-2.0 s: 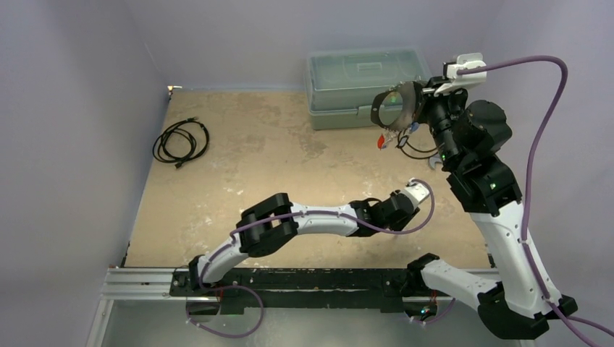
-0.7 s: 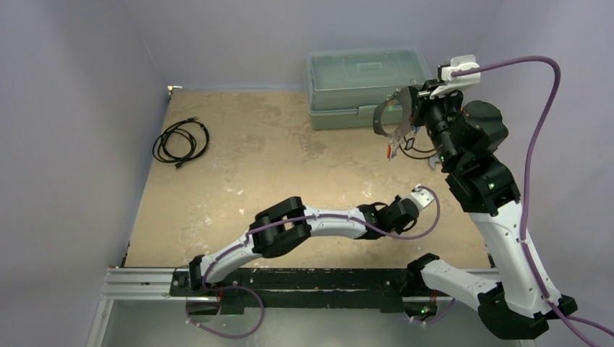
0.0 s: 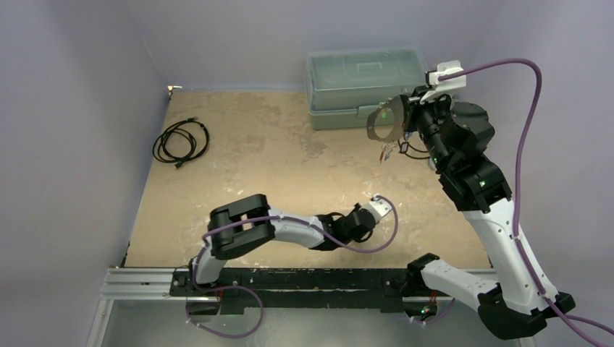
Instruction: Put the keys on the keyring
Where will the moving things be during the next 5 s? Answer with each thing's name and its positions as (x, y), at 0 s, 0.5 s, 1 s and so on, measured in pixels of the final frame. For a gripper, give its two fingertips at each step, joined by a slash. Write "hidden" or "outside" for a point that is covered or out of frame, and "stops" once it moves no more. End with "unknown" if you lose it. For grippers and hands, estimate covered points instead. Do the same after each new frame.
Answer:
metal keyring with coloured keys: (387, 122) (375, 132) (370, 139) (369, 151) (378, 162) (375, 167) (377, 172) stops
robot's left gripper: (364, 220)/(365, 221) (327, 224)/(328, 225) (309, 223)/(317, 231) (318, 226)/(325, 238) (322, 225)/(327, 239) (318, 224)/(318, 236) (325, 227)/(323, 235) (323, 225)/(322, 232) (324, 225)/(323, 232) (329, 225)/(328, 231) (332, 228)/(332, 230)
robot's right gripper: (405, 93)/(405, 93) (394, 103)/(394, 103) (387, 110)/(387, 110) (385, 124)/(385, 124) (393, 135)/(393, 135) (392, 143)/(392, 143) (392, 147)/(392, 147) stops

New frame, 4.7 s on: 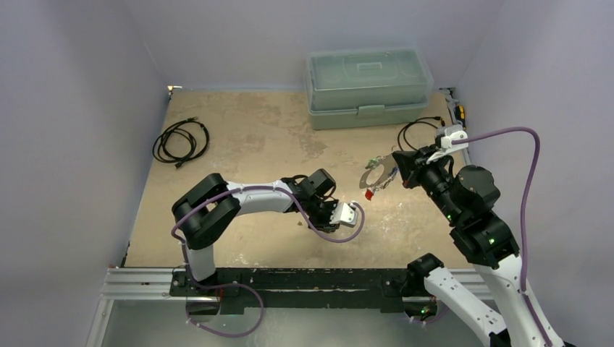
metal keyring with coloured keys: (378, 174) (379, 175) (376, 174) (373, 175) (368, 172) (361, 170) (355, 178) (325, 206) (323, 209) (318, 212) (314, 217)
small black-headed key: hidden (335, 235) (329, 235) (324, 230) (322, 225) (317, 219) (309, 212) (303, 198) (305, 203) stops
robot's left gripper: (331, 225)/(329, 232) (332, 229)/(332, 230) (326, 230)/(326, 231) (325, 228)/(324, 229) (323, 220)/(323, 221) (317, 214)/(317, 216) (309, 205)/(309, 206) (301, 192)/(302, 193) (305, 200)/(305, 201) (306, 204)/(306, 206) (306, 206)/(306, 207)
robot's right gripper: (395, 150)/(395, 150) (395, 150)/(395, 150) (392, 150)/(393, 150) (388, 150)/(388, 150) (382, 148)/(382, 148) (374, 145)/(374, 145) (363, 154)/(363, 154) (332, 181)/(332, 181) (327, 185)/(327, 185) (318, 197)/(318, 197) (312, 205)/(312, 205)

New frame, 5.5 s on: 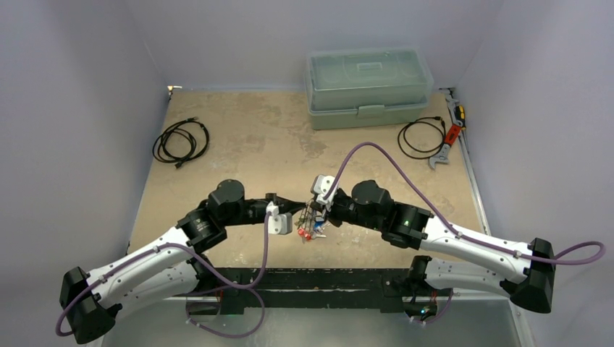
robot's left gripper: (306, 204)/(306, 206) (304, 201)/(304, 202) (305, 201)/(305, 203) (306, 199)/(306, 201) (306, 198)/(306, 200) (297, 179)/(301, 197) (301, 193)/(302, 207) (307, 200)/(306, 215) stops

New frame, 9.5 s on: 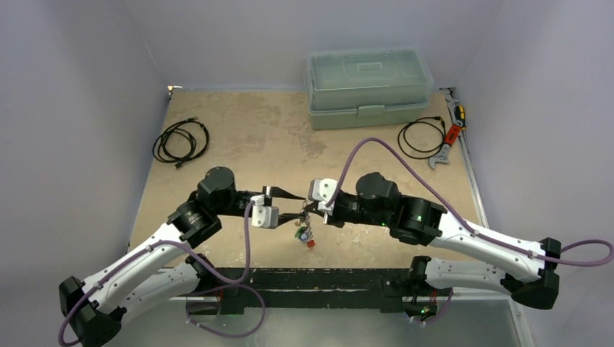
metal keyring with coloured keys: (305, 227) (314, 217) (310, 218) (314, 219) (311, 219) (309, 220) (314, 224) (314, 223) (312, 219) (299, 194) (302, 191)
small black-headed key: (304, 214) (310, 207) (312, 208) (310, 208) (309, 209) (310, 210) (309, 212) (310, 213) (307, 208) (301, 183) (301, 183)
robot's left gripper: (306, 200)/(305, 214) (304, 194)/(304, 206) (310, 200)/(310, 204) (307, 193)/(307, 208) (295, 186)/(298, 203) (306, 195)/(306, 206) (308, 201)/(308, 203) (309, 197)/(309, 206) (290, 174)/(296, 193) (256, 150)/(271, 163) (263, 154)/(277, 169)
robot's right gripper: (305, 208)/(305, 208) (313, 199)/(313, 199) (315, 198)/(315, 198) (314, 199)/(314, 199) (315, 199)/(315, 199) (313, 202)/(313, 202) (312, 203)/(312, 203) (312, 204)/(312, 204) (315, 199)/(315, 199) (302, 174)/(302, 174) (308, 166)/(308, 166)

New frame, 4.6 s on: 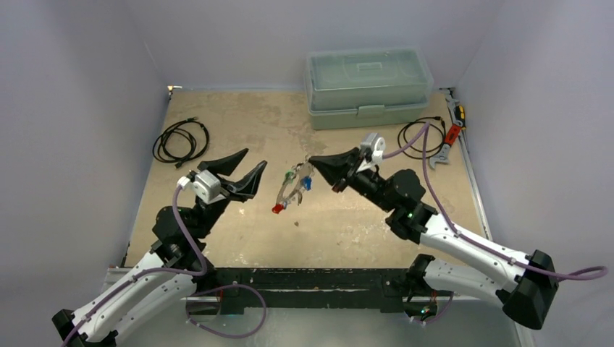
metal keyring with coloured keys: (295, 185) (304, 194) (314, 202) (313, 208) (308, 213) (306, 220) (307, 224) (308, 221) (309, 216) stops
small black-headed key: (299, 174) (301, 186) (303, 197) (302, 201) stops
robot's left gripper: (250, 148)/(266, 160) (270, 157)/(282, 173) (288, 175)/(294, 193) (303, 183)/(305, 197) (302, 184)/(303, 197) (306, 188)/(306, 195) (307, 190)/(307, 194) stops
robot's right gripper: (309, 159)/(309, 159) (307, 174)/(307, 174) (309, 186)/(309, 186) (310, 190)/(310, 190) (310, 191)/(310, 191) (310, 192)/(310, 192) (311, 192)/(311, 192) (309, 193)/(309, 193) (307, 194)/(307, 194) (310, 194)/(309, 182) (311, 186)/(312, 173)

